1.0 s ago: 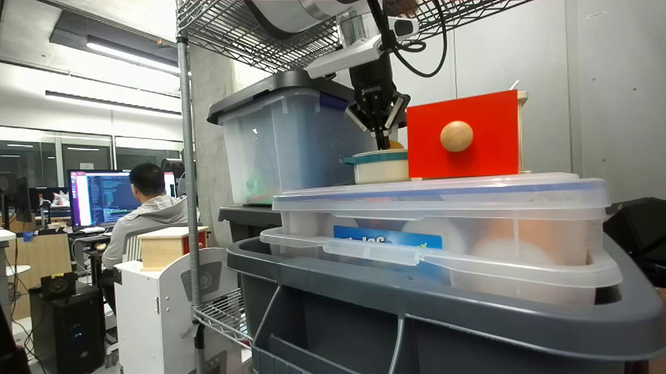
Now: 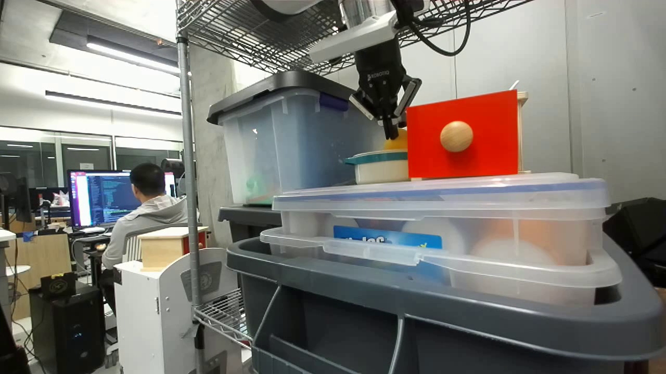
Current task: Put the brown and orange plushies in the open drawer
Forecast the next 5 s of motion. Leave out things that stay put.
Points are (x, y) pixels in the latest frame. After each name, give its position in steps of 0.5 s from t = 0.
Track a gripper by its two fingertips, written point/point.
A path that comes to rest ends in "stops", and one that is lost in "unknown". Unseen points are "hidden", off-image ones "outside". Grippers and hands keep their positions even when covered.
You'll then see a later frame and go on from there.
round orange plushie: (398, 143) (386, 140) (378, 132) (376, 128) (380, 123) (390, 106) (399, 88) (418, 83) (441, 90) (454, 98) (459, 103)
gripper: (393, 138)/(392, 138) (380, 134)/(378, 135) (372, 123)/(371, 124) (368, 120)/(366, 120) (374, 113)/(372, 113) (382, 98)/(381, 98) (391, 73)/(390, 73) (407, 73)/(405, 73) (434, 77)/(432, 78) (445, 89)/(442, 90) (456, 88)/(440, 90)

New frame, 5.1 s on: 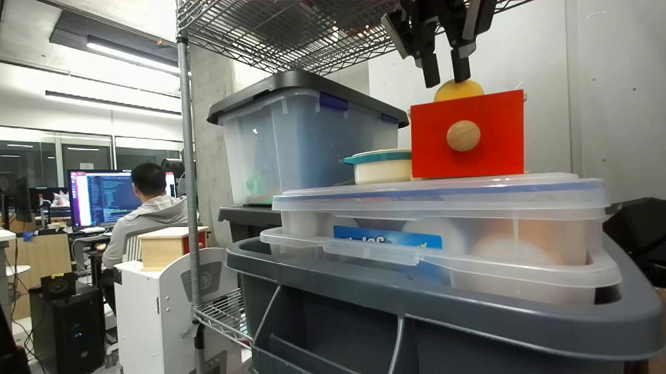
gripper: (462, 83)/(436, 87) (478, 55)/(420, 69) (461, 62)/(404, 74) (432, 77)/(380, 86) (393, 97)/(349, 101) (383, 106)/(341, 109) (379, 113)/(338, 115) (359, 109)/(320, 112) (315, 101)/(283, 109) (275, 92)/(246, 111) (248, 94)/(213, 114)

